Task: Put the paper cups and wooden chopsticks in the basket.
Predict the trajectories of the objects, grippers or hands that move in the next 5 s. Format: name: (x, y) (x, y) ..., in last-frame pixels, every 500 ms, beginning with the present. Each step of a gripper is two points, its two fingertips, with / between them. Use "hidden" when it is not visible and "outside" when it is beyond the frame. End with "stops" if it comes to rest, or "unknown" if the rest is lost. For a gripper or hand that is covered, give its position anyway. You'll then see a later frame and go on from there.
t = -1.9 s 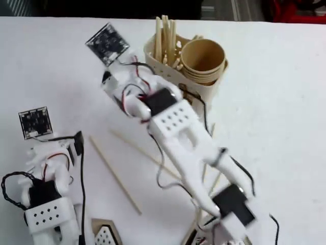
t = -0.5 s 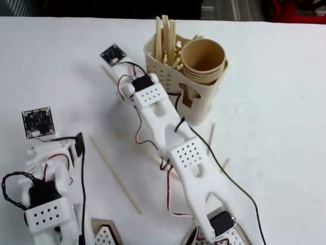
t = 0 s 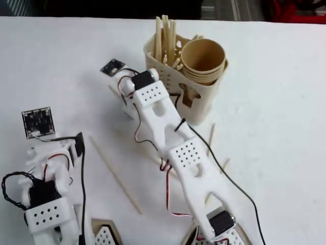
wooden chopstick: (134, 116) (129, 111) (129, 77) (138, 45) (168, 49) (175, 56) (181, 61) stops
right gripper: (127, 110)/(131, 106) (121, 105)/(125, 101) (115, 60)/(120, 56) (121, 17)/(127, 14) (167, 21)/(173, 18) (184, 17)/(195, 14) (203, 11)/(218, 8) (212, 53)/(227, 50) (212, 132)/(227, 130) (201, 152)/(216, 148) (193, 170)/(209, 165)

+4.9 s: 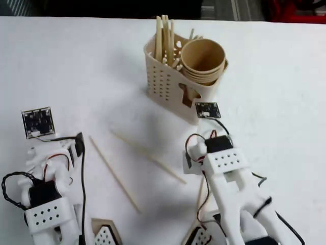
wooden chopstick: (205, 167) (205, 167) (207, 167) (208, 169) (210, 167) (211, 161) (213, 162) (214, 162) stops
wooden chopstick: (206, 201) (206, 201) (201, 201) (206, 181) (210, 168) (209, 173) (208, 172) (210, 170) (211, 171) stops
left gripper: (78, 136)/(81, 133) (78, 136)/(81, 133) (78, 136)/(81, 133) (78, 136)/(81, 133) (77, 136)/(81, 133) (75, 136)/(79, 133) (76, 135)/(80, 132) (82, 136)/(86, 133) (93, 141)/(103, 141) (107, 139)/(123, 144) (116, 136)/(134, 143)
right gripper: (193, 167)/(208, 163) (194, 179)/(212, 174) (205, 176)/(219, 176) (210, 159)/(223, 160) (212, 148)/(225, 150) (209, 150)/(222, 154) (214, 147)/(224, 150) (218, 144)/(226, 146) (219, 146)/(227, 149) stops

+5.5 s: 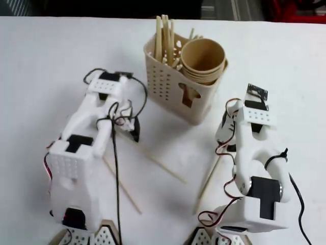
wooden chopstick: (149, 157) (109, 153) (105, 130) (94, 95) (86, 71) (80, 76) (71, 81) (63, 81) hidden hidden hidden
wooden chopstick: (116, 175) (110, 178) stops
wooden chopstick: (216, 162) (218, 162) (225, 153) (237, 132) (245, 104) (219, 51) (180, 33) (164, 50) (164, 53) (164, 56) (164, 56)
wooden chopstick: (213, 170) (214, 170) (219, 164) (230, 145) (238, 116) (213, 61) (177, 40) (166, 56) (167, 63) (168, 68) (168, 68)
left gripper: (119, 135)/(138, 142) (119, 122)/(123, 124) (110, 99)/(114, 100) (94, 63)/(98, 62) (80, 31)/(85, 28) (72, 35)/(77, 34) (63, 40)/(68, 40) (62, 33)/(68, 32) (83, 16)/(89, 15) (106, 3)/(113, 1) (139, 5)/(146, 3)
right gripper: (221, 146)/(228, 149) (223, 147)/(230, 149) (229, 139)/(235, 142) (241, 120)/(246, 123) (246, 95)/(252, 98) (222, 37)/(231, 40) (191, 5)/(206, 6) (177, 30)/(196, 31) (180, 75)/(194, 75) (182, 113)/(192, 111) (182, 120)/(189, 120)

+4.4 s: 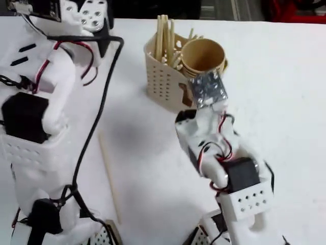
wooden chopstick: (110, 178) (110, 178) (110, 178) (110, 178) (110, 178) (110, 178) (110, 178) (110, 178) (110, 178) (111, 178) (105, 165)
left gripper: (100, 3)/(106, 1) (133, 4)/(140, 3) (166, 6)/(173, 5) (142, 49)/(151, 49) (118, 92)/(129, 93) (95, 135)/(107, 137) (98, 147)/(109, 148) (98, 148)/(109, 149) (101, 151)/(111, 152) (103, 154)/(115, 157) (103, 153)/(110, 156)
right gripper: (182, 111)/(193, 110) (182, 119)/(189, 118) (181, 127)/(186, 126) stops

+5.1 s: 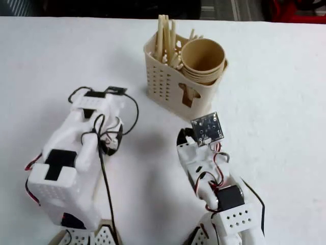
wooden chopstick: (103, 162) (96, 133) (91, 109) hidden hidden (159, 60) (160, 66) (160, 69) stops
left gripper: (103, 153)/(108, 155) (96, 121)/(101, 122) (95, 88)/(100, 88) (120, 50)/(126, 50) (146, 12)/(151, 11) (149, 8)/(162, 6) (125, 25)/(141, 28) (98, 59)/(107, 61) (92, 96)/(95, 96) (97, 116)/(100, 116) (100, 127)/(104, 126)
right gripper: (182, 129)/(187, 128) (182, 129)/(187, 128) (182, 129)/(187, 128) (182, 130)/(186, 129) (181, 131)/(186, 130) (181, 132)/(186, 131) (181, 132)/(186, 131) (181, 132)/(186, 131) (184, 129)/(188, 128) (200, 130)/(204, 129) (223, 134)/(228, 134)

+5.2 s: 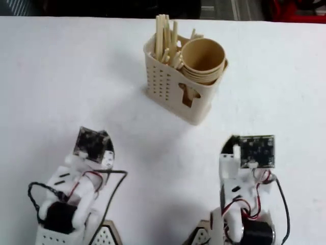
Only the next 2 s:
left gripper: (102, 131)/(105, 131) (105, 143)/(109, 143) (107, 152)/(111, 152) (107, 155)/(111, 156) (106, 159)/(110, 160)
right gripper: (233, 136)/(237, 136) (228, 157)/(233, 157) (224, 169)/(229, 169) stops

